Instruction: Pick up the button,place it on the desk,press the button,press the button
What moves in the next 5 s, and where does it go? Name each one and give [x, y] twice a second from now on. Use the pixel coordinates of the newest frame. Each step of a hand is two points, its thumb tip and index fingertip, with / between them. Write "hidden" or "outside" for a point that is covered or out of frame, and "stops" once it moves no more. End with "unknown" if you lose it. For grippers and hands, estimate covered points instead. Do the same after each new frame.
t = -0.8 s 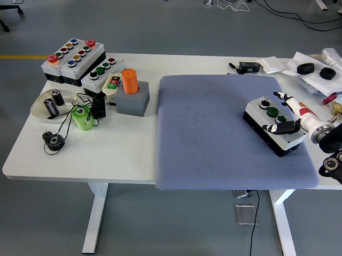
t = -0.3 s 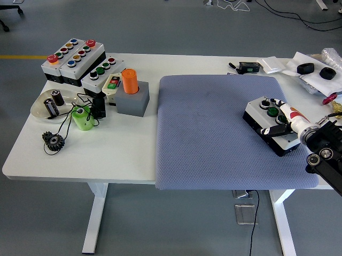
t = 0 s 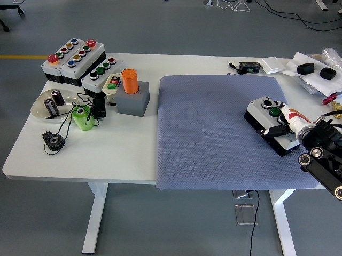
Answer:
white and black button box: [276, 126] [287, 124] [273, 98] [244, 123] [221, 142] [222, 141] [213, 142] stops
five-fingered robot hand: [258, 132]/[275, 102] [270, 131]/[289, 105] [260, 109]/[275, 76] [236, 137]/[234, 104] [217, 159]/[201, 124] [220, 156]/[204, 117] [226, 144]/[211, 103] [235, 116]/[229, 74] [231, 133]/[225, 120] [234, 138]/[229, 127] [235, 141]/[233, 129]

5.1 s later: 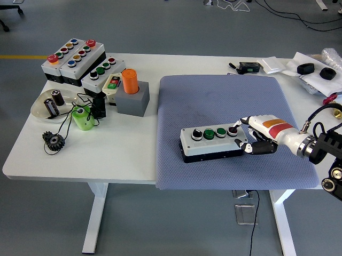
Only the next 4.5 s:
five-fingered robot hand: [235, 140]/[233, 128] [224, 128]/[219, 118] [221, 140]/[218, 130] [232, 116]/[227, 107] [299, 92]/[287, 59] outside outside outside outside outside

